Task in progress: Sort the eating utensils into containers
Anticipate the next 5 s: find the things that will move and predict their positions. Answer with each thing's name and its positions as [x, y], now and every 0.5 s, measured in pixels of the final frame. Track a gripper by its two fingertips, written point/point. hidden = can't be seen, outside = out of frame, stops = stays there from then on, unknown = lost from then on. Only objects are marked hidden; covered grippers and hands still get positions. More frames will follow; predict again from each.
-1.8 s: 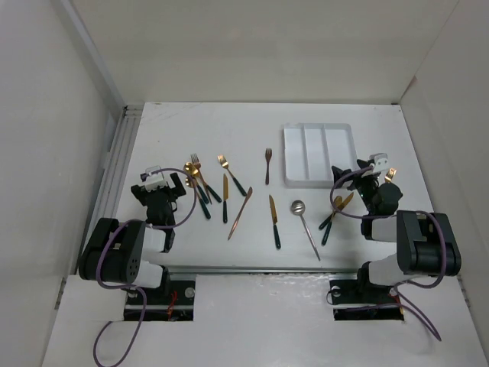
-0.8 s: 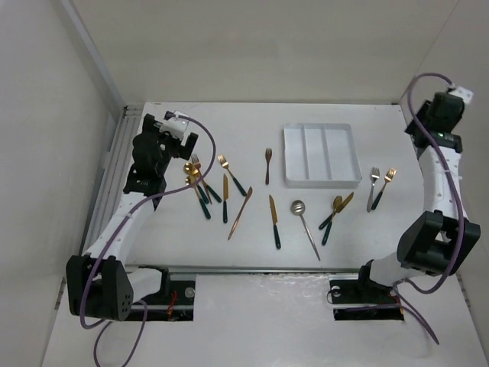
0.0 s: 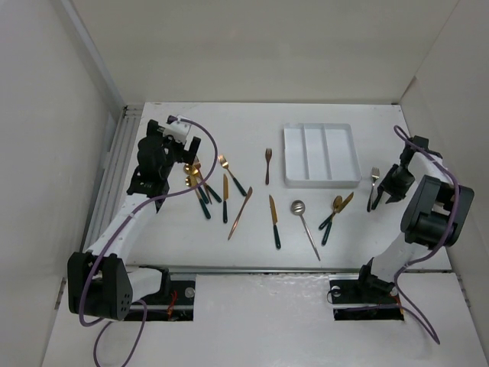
gold fork with green handle: [384, 189] [386, 188] [393, 186] [356, 143] [338, 148] [330, 153] stops
silver fork: [372, 190] [372, 190] [372, 190] [372, 190] [372, 190] [372, 190] [372, 190] [375, 189] [374, 172] [353, 158] [338, 157]
robot's left gripper: [164, 130]/[192, 141] [162, 130]/[191, 140] [162, 130]/[191, 141] [168, 135]/[196, 145] [168, 139]/[196, 149] [168, 139]/[196, 149] [167, 139]/[195, 149] [166, 139]/[194, 148] [166, 139]/[194, 148] [171, 144]/[198, 153] [184, 149]/[208, 163]
robot's right gripper: [379, 197]/[386, 202] [379, 200]/[384, 203] [387, 201]/[387, 201] [356, 140]/[357, 141] [339, 164]/[341, 164] [334, 158]/[357, 159] [376, 184]/[389, 190] [373, 190]/[382, 194] [380, 189]/[380, 189] [342, 138]/[342, 138] [327, 157]/[344, 156]

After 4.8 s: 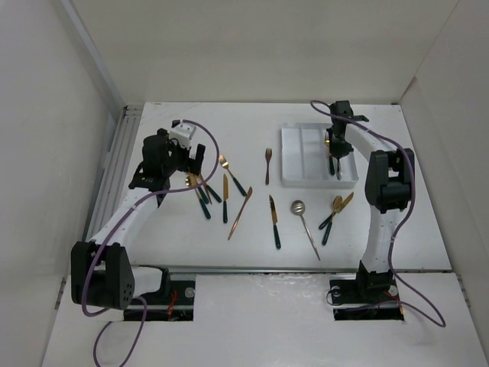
gold spoon with green handle: [199, 197] [199, 197] [199, 197] [199, 197] [194, 195] [190, 193] [207, 144] [262, 111] [288, 141] [289, 151] [292, 155]
robot's left gripper: [177, 146]/[203, 157] [187, 159]/[209, 169] [188, 185]/[203, 185] [198, 205]/[207, 203] [198, 213]/[206, 211] [195, 208]/[198, 207] [189, 151]/[192, 150] [278, 130]/[281, 130] [292, 150]/[295, 150] [287, 161]/[295, 160] [286, 149]/[296, 150]
robot's right gripper: [337, 157]/[339, 156] [325, 142]/[345, 142] [274, 153]/[294, 150] [287, 171]/[308, 168] [299, 168]/[319, 166] [307, 170]/[324, 169] [315, 137]/[332, 139] [335, 136]/[351, 141] [346, 148]/[362, 154] [356, 149]/[374, 155] [327, 164]/[352, 168]

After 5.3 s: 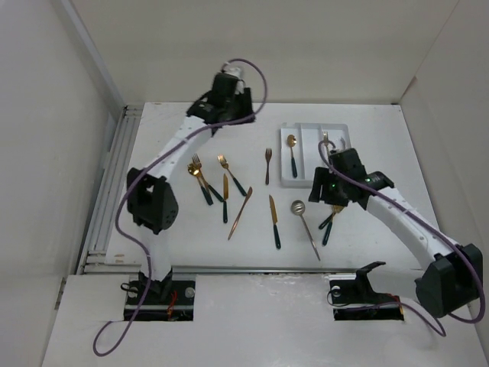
long silver spoon: [306, 229] [306, 229] [301, 229] [292, 173] [289, 148] [291, 153] stops
gold fork with green handle: [232, 175] [232, 175] [232, 175] [232, 175] [232, 175] [232, 175] [232, 175] [232, 175] [232, 175] [233, 173] [238, 159]
robot's left gripper: [241, 118]/[253, 117] [174, 139]/[186, 134] [166, 141]/[177, 135] [166, 153]/[176, 146] [167, 157]/[177, 151] [166, 160]/[176, 154] [193, 179]/[204, 175] [197, 181]/[205, 179] [169, 170]/[178, 166] stops
robot's right gripper: [309, 199]/[325, 201] [298, 224]/[312, 226] [301, 224]/[303, 224] [281, 202]/[281, 202] [290, 141]/[290, 141] [290, 149]/[293, 149] [285, 149]/[301, 149] [245, 164]/[257, 160] [231, 180]/[241, 175] [233, 183]/[240, 179] [238, 178]/[238, 178]

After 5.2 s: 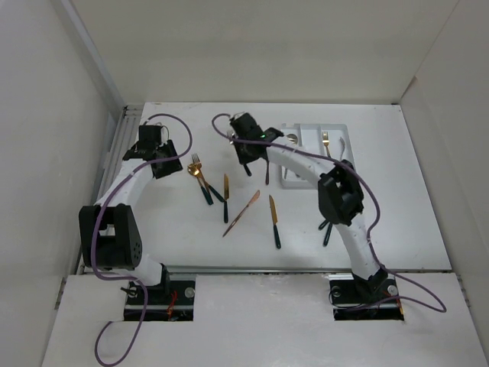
gold fork with green handle: [240, 154] [305, 131] [335, 149] [336, 154] stops
gold spoon with green handle: [332, 220] [332, 220] [332, 220] [332, 220] [332, 220] [331, 218] [329, 200] [326, 182] [307, 151] [291, 152] [289, 159]
robot's right gripper: [243, 159]/[244, 159] [318, 144]/[318, 144] [332, 155]/[337, 155] [340, 151]/[349, 154] [325, 220]/[330, 223] [326, 225]/[333, 230] [329, 231]/[332, 233] [329, 212]/[331, 213] [301, 156]/[303, 156] [292, 159]/[300, 158] [308, 155]/[329, 167]

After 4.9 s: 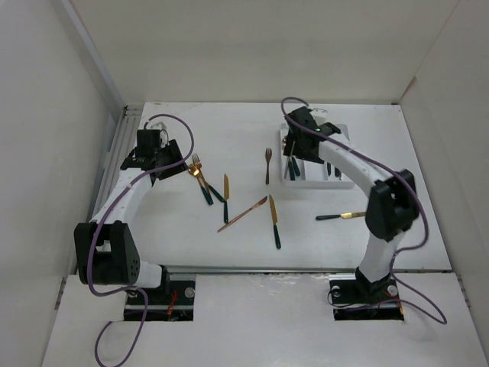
gold knife with green handle: [275, 222] [275, 222] [275, 222] [275, 222] [275, 222] [289, 225] [293, 214] [309, 173] [313, 144] [320, 144] [321, 160]
robot's left gripper: [176, 171]/[186, 167] [184, 172]/[201, 170] [272, 162]/[282, 174] [274, 221]/[283, 236] [272, 228]/[285, 238] [282, 233]/[284, 234] [283, 227]/[286, 229] [300, 184]/[302, 185] [310, 153]/[312, 153] [319, 154]/[320, 152] [313, 164]/[322, 157]
robot's right gripper: [294, 154]/[315, 159] [324, 202]/[336, 216] [338, 168]/[354, 185] [343, 166]/[362, 182] [351, 172]/[370, 187] [354, 173]/[374, 188] [358, 166]/[378, 182] [360, 157]/[380, 173] [363, 146]/[383, 163] stops

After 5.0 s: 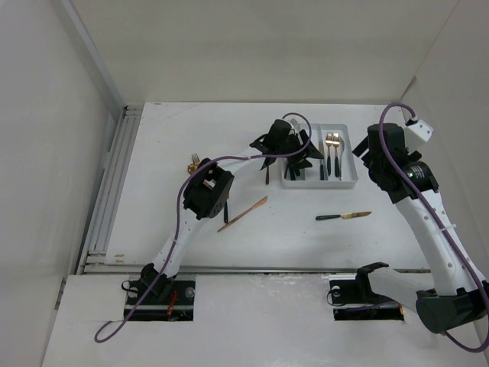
gold knife with green handle: [344, 216] [344, 216] [344, 216] [344, 216] [340, 211] [344, 190] [332, 166] [317, 158] [312, 153] stops
robot's left gripper: [313, 164]/[322, 157] [290, 144]/[312, 138] [175, 95]/[203, 86] [137, 109]/[166, 98] [136, 109]/[165, 97] [139, 110]/[167, 98] [143, 136]/[168, 124] [145, 139]/[170, 128] [144, 139]/[169, 128] [148, 147]/[172, 136] [148, 146]/[172, 135]
robot's right gripper: [365, 147]/[386, 164] [349, 185]/[364, 201] [332, 208]/[342, 220] [328, 210]/[338, 220] [329, 219]/[329, 219] [336, 203]/[336, 203] [319, 142]/[319, 142] [313, 155]/[314, 154] [305, 155]/[323, 152] [255, 154]/[269, 152] [261, 172]/[272, 170]

